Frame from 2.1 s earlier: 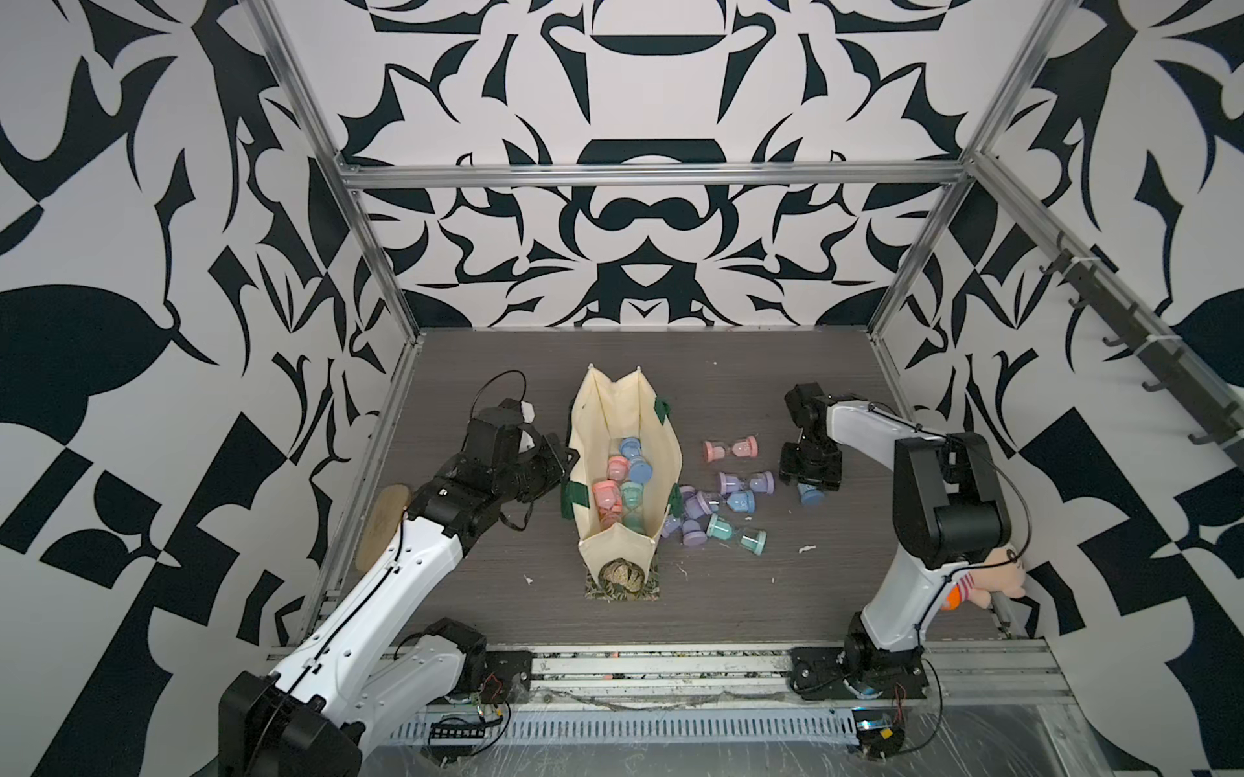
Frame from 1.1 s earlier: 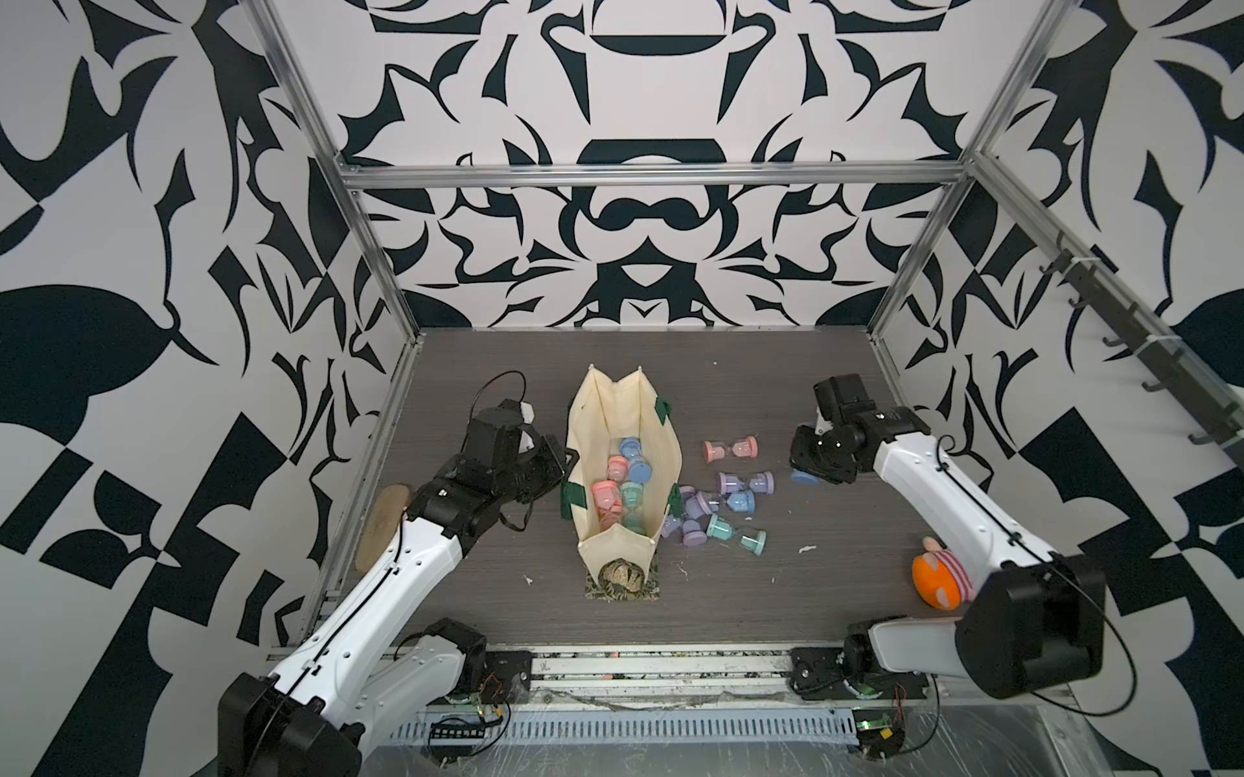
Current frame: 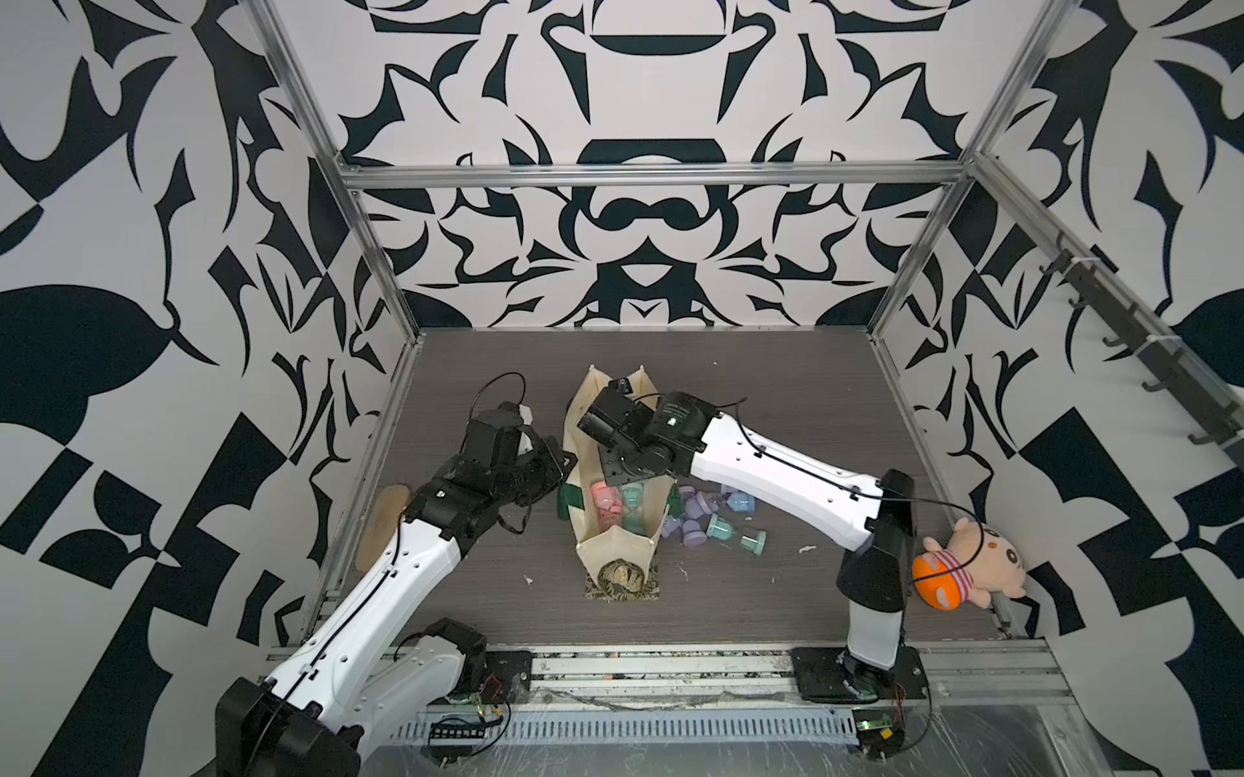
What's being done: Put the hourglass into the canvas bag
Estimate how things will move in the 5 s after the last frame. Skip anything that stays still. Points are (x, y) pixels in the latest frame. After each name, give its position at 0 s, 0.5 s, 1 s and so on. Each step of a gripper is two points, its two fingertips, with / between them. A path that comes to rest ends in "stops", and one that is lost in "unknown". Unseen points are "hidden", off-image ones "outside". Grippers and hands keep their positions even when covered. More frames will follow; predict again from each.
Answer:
purple hourglass: (686, 515) (686, 515) (686, 515) (686, 515) (686, 515) (686, 515) (686, 515) (686, 515) (689, 511) (695, 496) (710, 444)
right gripper: (608, 472)/(628, 478) (618, 476)/(638, 480) (608, 471)/(644, 473) (663, 457)/(688, 462) (718, 467)/(741, 477) (702, 497)/(721, 513) (688, 501)/(702, 521) (685, 505)/(697, 521) (688, 502)/(699, 518) (697, 488)/(706, 504) (722, 433)/(728, 452)

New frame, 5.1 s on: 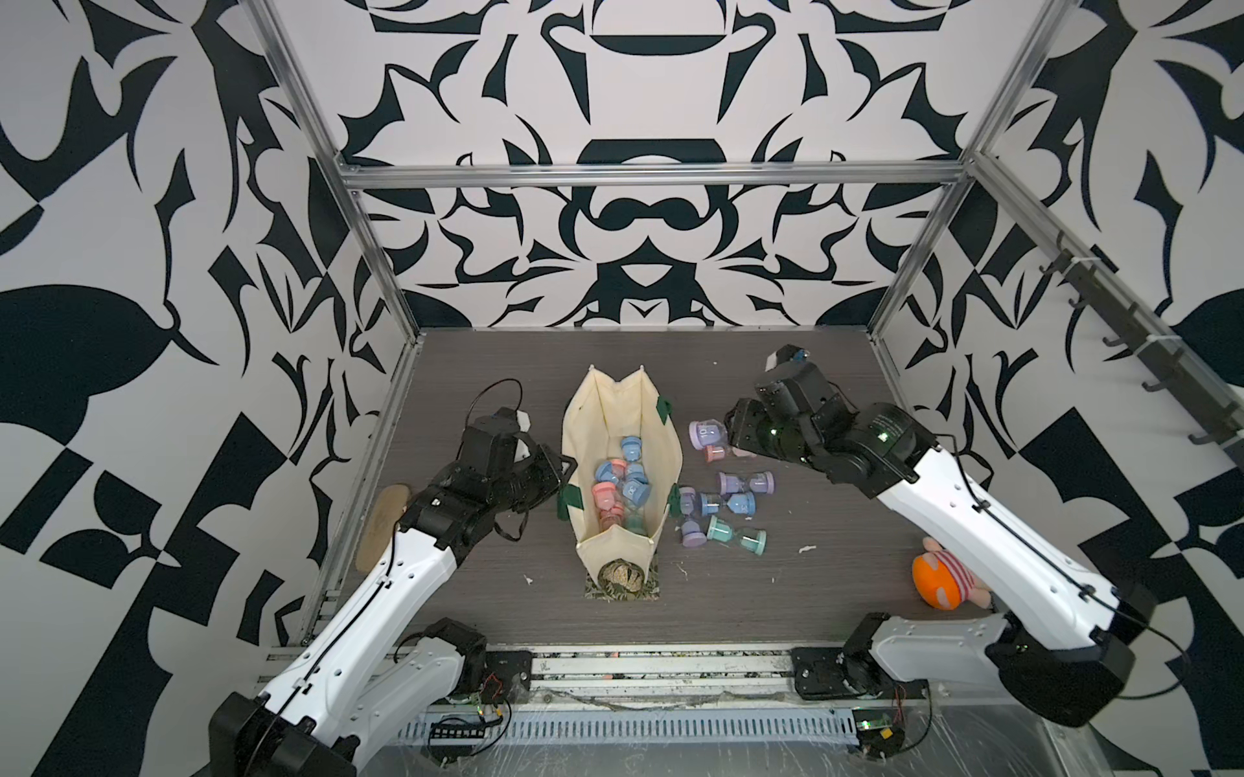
purple hourglass: (713, 433) (624, 476) hidden hidden hidden (632, 513) stops
right gripper: (727, 422)/(733, 441) (630, 461)/(641, 477) (599, 509)/(620, 517) (642, 496)/(665, 504) (686, 483)/(710, 490) (719, 477)/(745, 484) (708, 499)/(735, 505) (685, 518)/(715, 523) (675, 525)/(709, 528) (675, 530)/(706, 531) (683, 524)/(707, 525)

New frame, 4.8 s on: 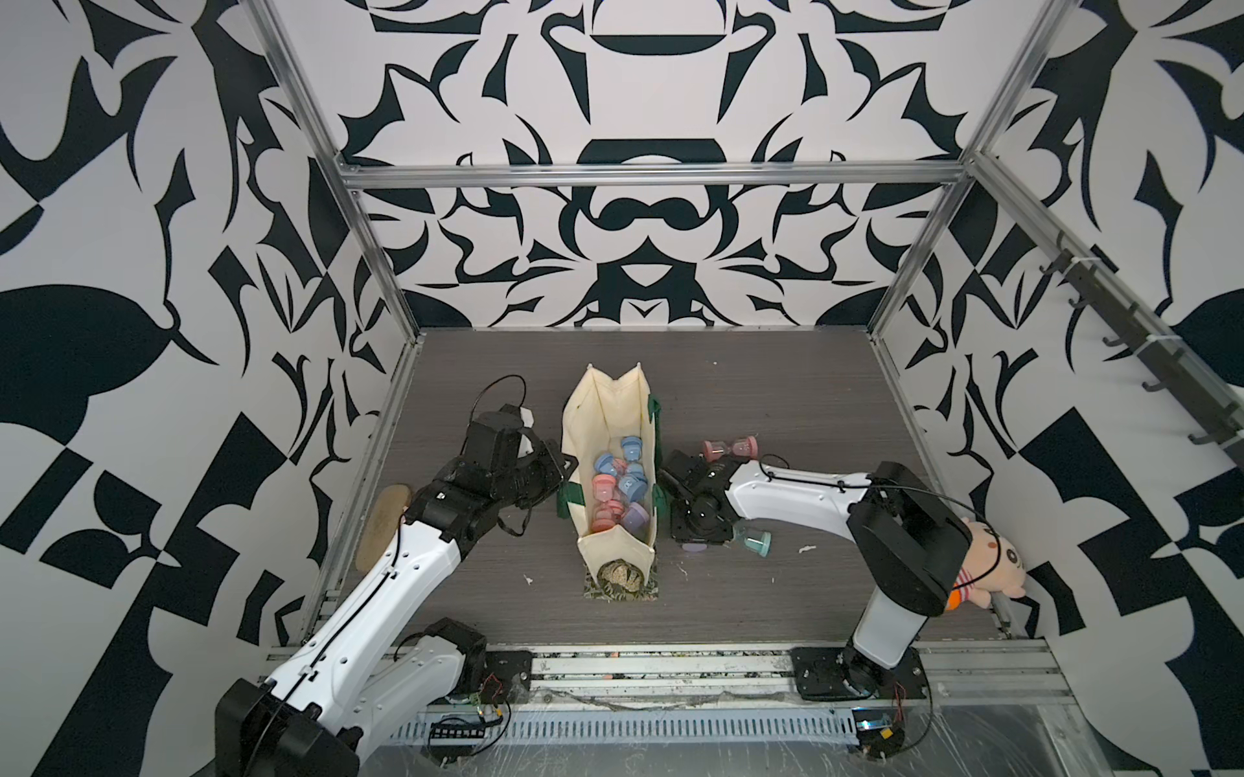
purple hourglass: (692, 524) (704, 480) (717, 427) hidden hidden hidden (636, 464) stops
right gripper: (678, 532)/(704, 532) (692, 496)/(714, 499) (680, 455)/(700, 458) (622, 466)/(642, 466) (617, 467)/(640, 467) (615, 469)/(648, 467) (616, 462)/(654, 462) (673, 453)/(699, 459) (716, 451)/(739, 462) (729, 451)/(754, 468) (711, 451)/(741, 472)

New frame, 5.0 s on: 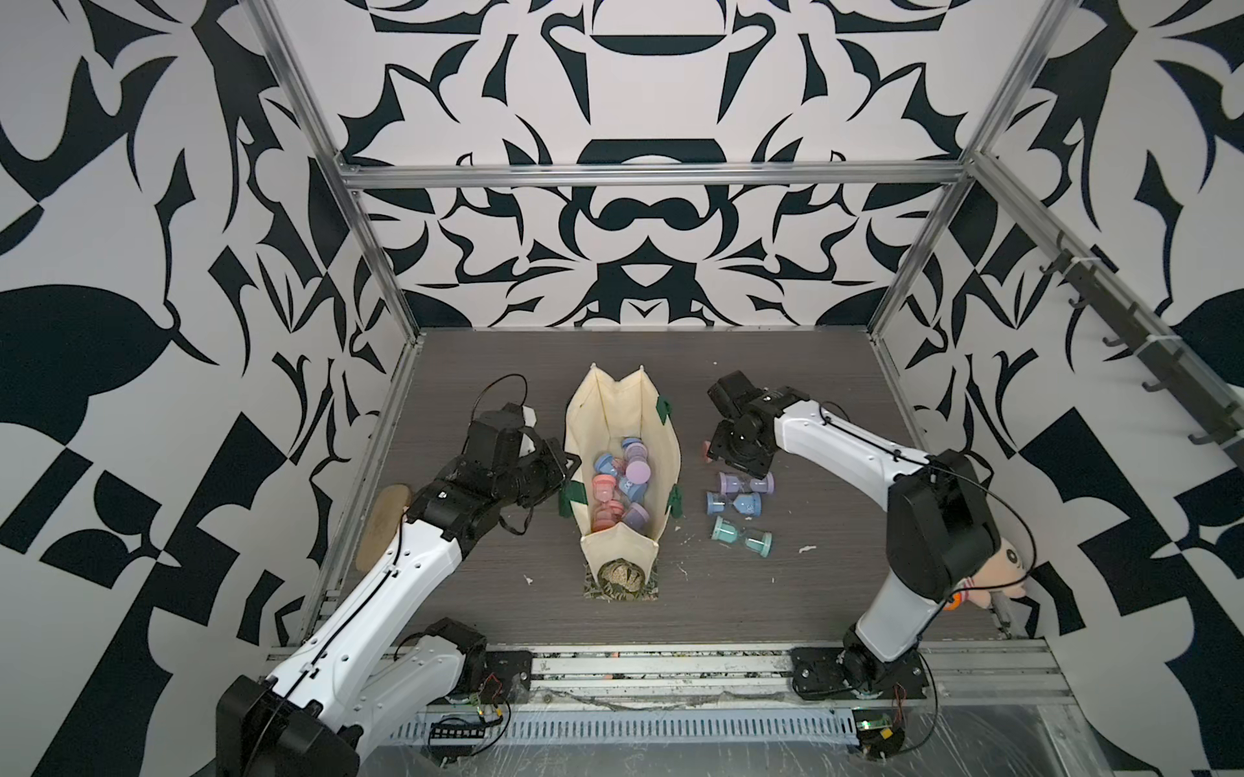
pink hourglass: (731, 449) (731, 449) (743, 449) (744, 455) (742, 454) (743, 444) (748, 412) (640, 418) (618, 491) stops
right gripper: (711, 451)/(741, 472) (700, 441)/(737, 464) (704, 445)/(741, 466) (711, 437)/(750, 466) (722, 442)/(751, 466) (729, 435)/(752, 453) (733, 406)/(756, 422) (630, 435)/(645, 447) (603, 488)/(624, 488) (597, 491)/(630, 490) (614, 441)/(638, 449)

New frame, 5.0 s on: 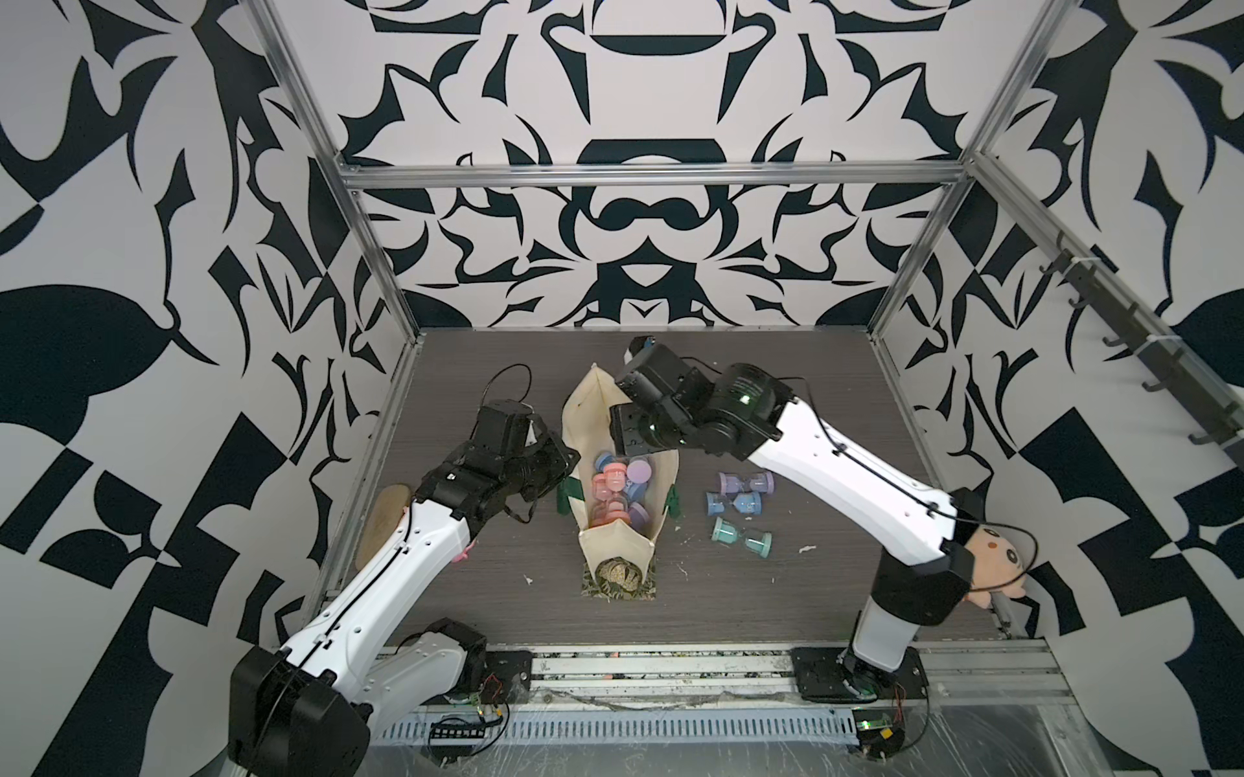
teal hourglass: (743, 538) (743, 538) (743, 538) (743, 538) (740, 544) (733, 550) (727, 546) (719, 455) (665, 434) (622, 470) (620, 503)
right gripper: (614, 441)/(638, 449) (739, 447)/(760, 460) (737, 497)/(764, 505) (731, 528)/(764, 534) (722, 550)/(758, 544) (717, 557)/(746, 552) (711, 552)/(741, 548) (706, 462)/(729, 464) (654, 442)/(675, 443) (608, 477)/(629, 473) (603, 498)/(628, 495)

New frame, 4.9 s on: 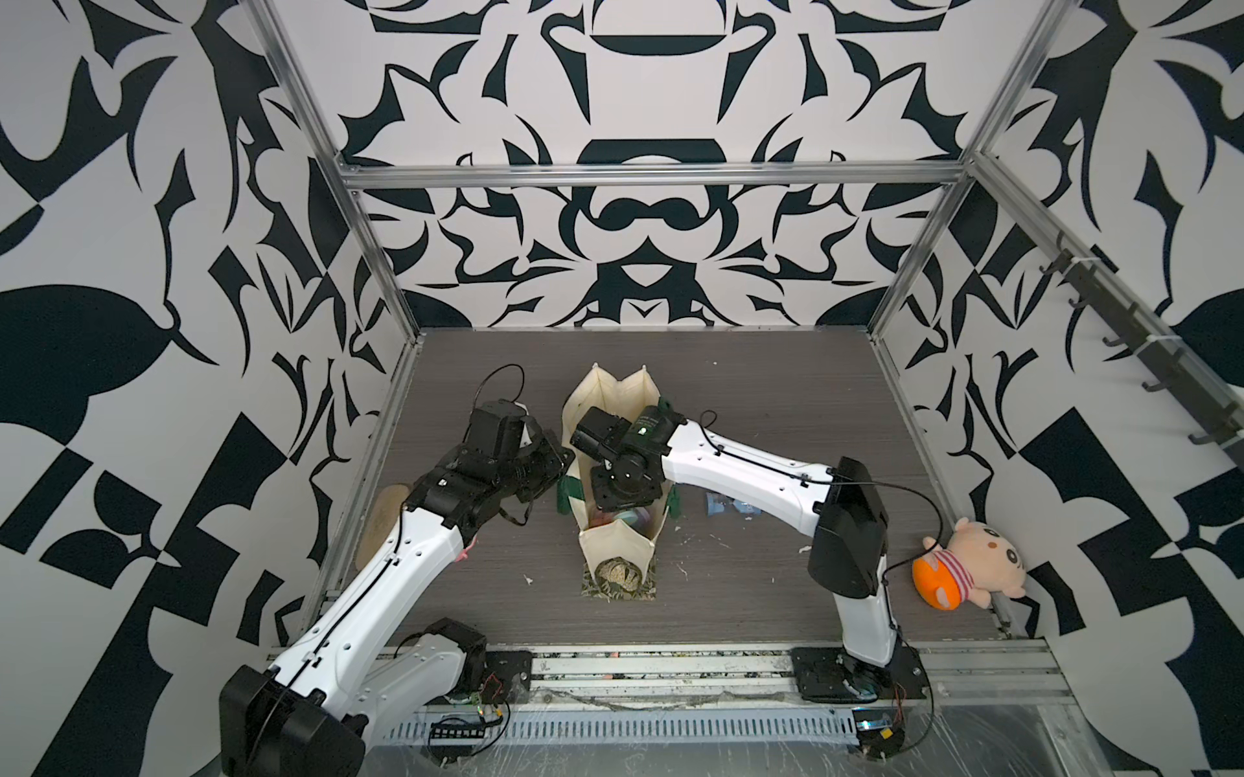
teal hourglass: (622, 503) (611, 502) (604, 501) stops
purple hourglass: hidden hidden (746, 484) (746, 484) (746, 484) (745, 482) (736, 475) (731, 474) (731, 466) (736, 422) hidden
right gripper: (604, 503)/(628, 499) (597, 480)/(628, 480) (640, 452)/(669, 456) (733, 451)/(756, 462) (734, 471)/(766, 488) (726, 472)/(761, 490) (715, 464)/(752, 483) (714, 463)/(747, 479) (717, 458)/(746, 472) (722, 415)/(745, 428) (625, 445)/(646, 451)

